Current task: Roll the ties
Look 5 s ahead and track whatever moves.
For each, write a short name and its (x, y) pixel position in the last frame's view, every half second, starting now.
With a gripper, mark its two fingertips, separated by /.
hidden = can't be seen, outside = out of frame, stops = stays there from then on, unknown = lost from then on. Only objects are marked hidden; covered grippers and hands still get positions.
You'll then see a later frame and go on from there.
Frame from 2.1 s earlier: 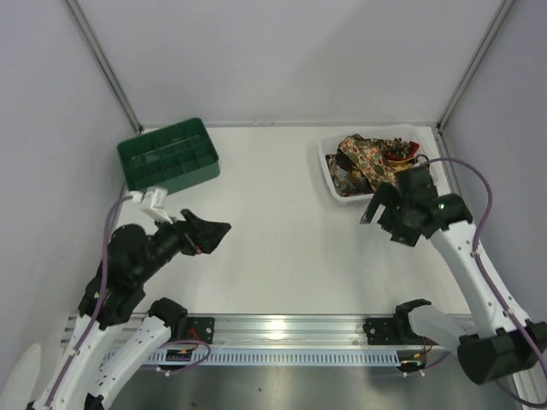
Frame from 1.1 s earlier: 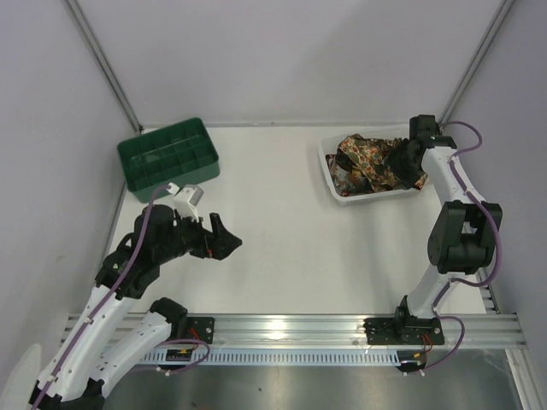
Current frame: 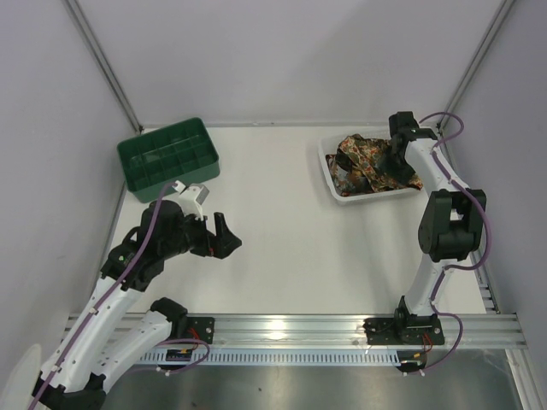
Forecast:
floral patterned tie: (375, 162) (375, 162) (375, 162) (379, 158) (384, 149) (336, 162) (258, 231) (257, 247) (260, 243) (260, 246) (274, 239)
robot's left gripper: (214, 235)/(239, 240) (214, 235)/(239, 240) (213, 235)/(238, 240) (212, 233)/(238, 238) (200, 216)/(228, 214) (186, 210)/(213, 210) (181, 209)/(207, 210) (185, 219)/(210, 220) (189, 220)/(214, 220) stops
robot's right gripper: (383, 176)/(397, 185) (385, 179)/(400, 186) (387, 183)/(398, 188) (394, 175)/(394, 175) (402, 76)/(402, 76) (350, 90)/(350, 90) (292, 125)/(292, 125) (275, 157)/(276, 157) (263, 212)/(285, 206) (232, 266)/(235, 264) (240, 275)/(247, 272)

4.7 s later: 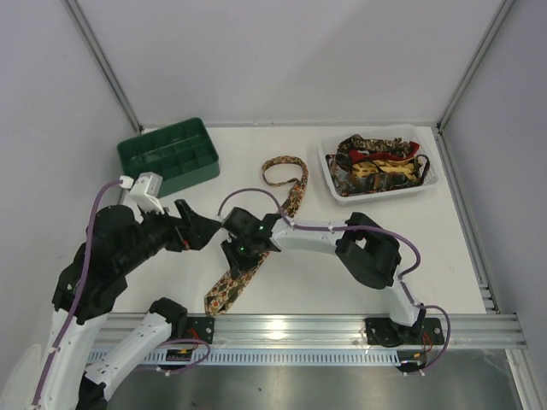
floral patterned tie: (260, 248) (288, 231) (326, 232) (344, 232) (344, 233) (338, 234) (326, 243) (320, 253) (318, 258) (328, 254) (341, 247)
robot's left gripper: (193, 221)/(219, 221) (189, 223)/(216, 222) (201, 222)/(228, 217) (193, 229)/(218, 225) (176, 247)/(203, 242) (174, 247)/(201, 241) (157, 237)/(187, 231) (181, 249)/(210, 244) (218, 272)/(242, 274) (226, 258)/(250, 260) (239, 254)/(263, 260)
robot's right gripper: (234, 278)/(238, 276) (274, 269)/(284, 267) (309, 222)/(328, 226) (255, 159)/(277, 156) (258, 173)/(274, 169) (258, 187)/(258, 187) (231, 264)/(231, 264) (250, 220)/(269, 218) (332, 250)/(335, 251) (364, 270)/(364, 270) (411, 250)/(411, 251)

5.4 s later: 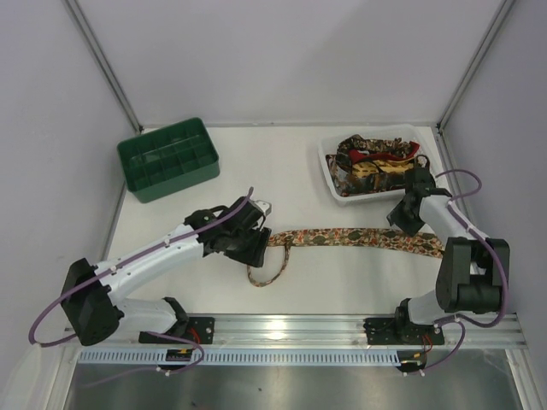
robot's left gripper: (246, 258)/(261, 263) (245, 276)/(264, 277) (249, 277)/(262, 276) (254, 273)/(254, 273) (245, 250)/(245, 250) (222, 229)/(229, 213) (242, 211)/(247, 208) (248, 225)/(249, 225) (230, 229)/(230, 229) (238, 220)/(238, 220) (235, 235)/(235, 235)
robot's right gripper: (394, 225)/(403, 233) (386, 223)/(396, 231) (383, 224)/(393, 232) (386, 230)/(394, 236) (388, 232)/(395, 237) (392, 232)/(399, 236) (387, 227)/(396, 231) (336, 213)/(347, 216) (280, 218)/(289, 218) (278, 217)/(288, 218) (272, 224)/(281, 225)

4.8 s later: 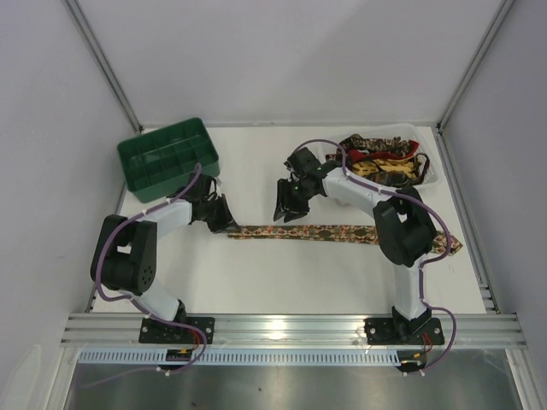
robot's left gripper: (239, 229)/(239, 229) (235, 234)/(235, 234) (225, 235)/(230, 232) (216, 243)/(227, 237) (222, 237)/(229, 233) (225, 236)/(225, 236) (227, 230)/(227, 230) (242, 229)/(242, 229) (239, 229)/(239, 229) (250, 231)/(250, 231) (255, 233)/(255, 233)
robot's right gripper: (275, 219)/(284, 221) (268, 228)/(275, 229) (247, 234)/(247, 234) (247, 238)/(247, 238) (248, 238)/(248, 238) (248, 237)/(248, 237) (243, 237)/(243, 237) (242, 241)/(242, 241) (251, 232)/(251, 232) (263, 238)/(263, 238) (264, 238)/(264, 238)

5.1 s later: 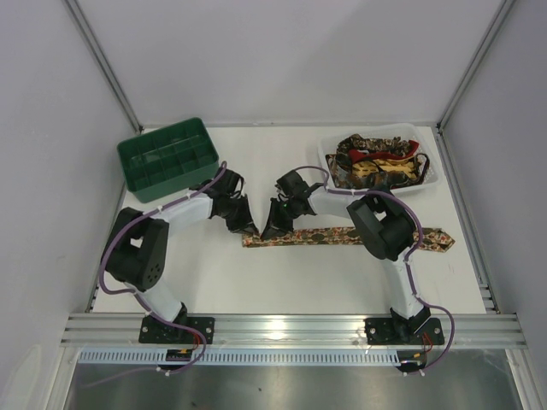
robot's left gripper: (256, 233)/(256, 233) (255, 235)/(262, 233) (254, 233)/(266, 228) (247, 224)/(257, 220) (209, 230)/(220, 225) (214, 236)/(225, 230) (220, 236)/(231, 230) (229, 240)/(239, 234) (241, 240)/(252, 235) (250, 239)/(258, 235) (254, 239)/(254, 239)
robot's right gripper: (264, 238)/(264, 238) (270, 234)/(270, 234) (272, 229)/(272, 229) (268, 228)/(268, 228) (247, 228)/(247, 228) (251, 235)/(251, 235) (262, 240)/(262, 240) (266, 241)/(266, 241) (268, 238)/(268, 238) stops

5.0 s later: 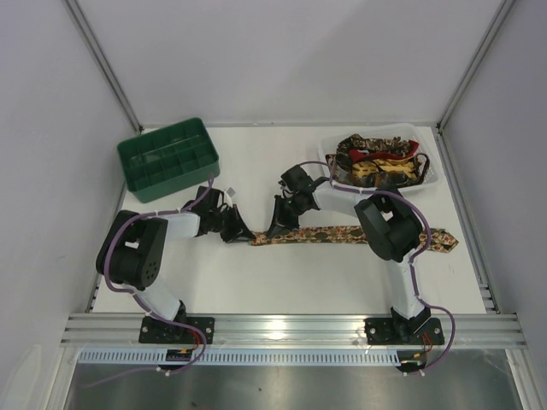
floral patterned tie: (361, 235) (358, 236) (354, 237) (351, 237) stops
robot's left gripper: (254, 238)/(254, 238) (250, 242)/(250, 242) (249, 241)/(249, 241) (252, 243)/(252, 243) (259, 237)/(259, 237) (254, 241)/(254, 241) (261, 241)/(261, 241) (264, 241)/(265, 241) (260, 244)/(271, 240) (261, 237)/(277, 231) (241, 225)/(257, 218)
robot's right gripper: (269, 237)/(269, 237) (265, 240)/(265, 240) (265, 241)/(265, 241) (259, 246)/(259, 246) (257, 246)/(257, 246) (260, 245)/(260, 245) (267, 241)/(267, 241) (275, 243)/(275, 243) (278, 241)/(278, 241) (281, 235)/(281, 235) (263, 232)/(263, 232)

